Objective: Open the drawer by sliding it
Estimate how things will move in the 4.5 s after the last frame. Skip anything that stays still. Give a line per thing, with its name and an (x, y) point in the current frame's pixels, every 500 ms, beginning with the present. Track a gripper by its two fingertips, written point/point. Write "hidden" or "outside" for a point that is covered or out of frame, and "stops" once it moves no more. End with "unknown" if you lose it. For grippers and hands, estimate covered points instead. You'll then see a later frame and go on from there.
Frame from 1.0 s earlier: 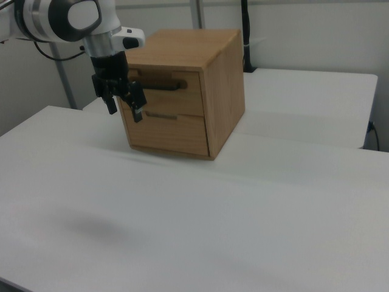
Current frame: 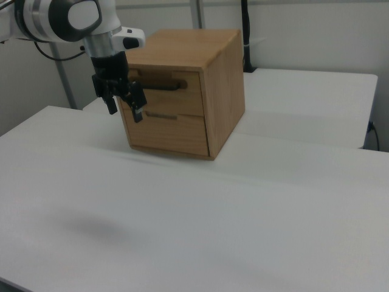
wooden drawer with black handle: (160, 92) (160, 92) (160, 92) (160, 92) (159, 93) (156, 96) (153, 99) (149, 103) (144, 108) (141, 111)
gripper: (139, 121)/(116, 114) (142, 114)/(130, 99) (150, 111)/(155, 87) (146, 99)/(152, 76) (151, 98)/(155, 84) (154, 92)/(155, 88) (146, 99)/(147, 95) (131, 113)/(132, 109) (121, 118)/(123, 109) (103, 129)/(101, 104)

